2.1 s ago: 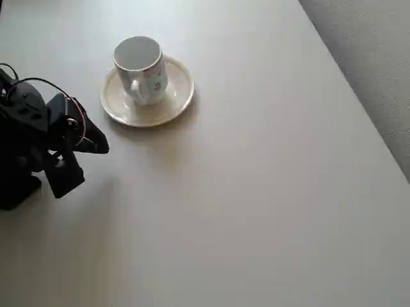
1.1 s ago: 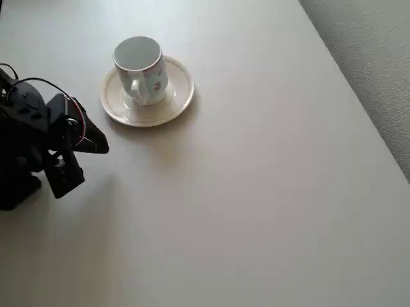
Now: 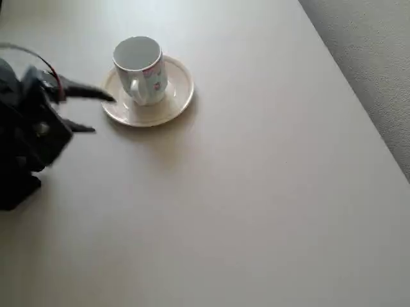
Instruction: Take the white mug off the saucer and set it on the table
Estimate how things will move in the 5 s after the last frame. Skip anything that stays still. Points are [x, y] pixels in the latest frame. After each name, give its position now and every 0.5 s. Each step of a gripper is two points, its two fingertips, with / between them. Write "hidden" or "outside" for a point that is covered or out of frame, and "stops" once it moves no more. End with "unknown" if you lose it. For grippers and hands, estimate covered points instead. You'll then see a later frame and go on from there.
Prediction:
white patterned mug: [140, 70] [140, 70] [140, 70] [140, 70] [141, 71] [142, 73] [146, 78] [147, 104] [144, 148] [142, 162] [145, 163]
black robot gripper: [115, 101]/[95, 130] [125, 34]/[101, 56] [136, 69]/[113, 87] [141, 77]/[120, 99] [142, 82]/[126, 102] [133, 91]/[128, 98] [128, 93]/[123, 99] [126, 117]/[120, 123] [127, 160]/[121, 166] [127, 175]/[121, 181] [130, 177]/[125, 184]

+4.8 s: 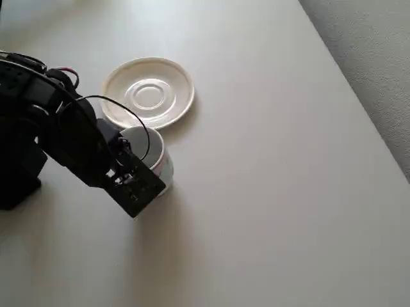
black robot gripper: [129, 177]/[123, 184] [133, 177]/[127, 184] [127, 148]/[119, 165] [115, 99]/[102, 132] [106, 92]/[98, 115] [108, 130]/[106, 134] [110, 142]/[108, 145] stops

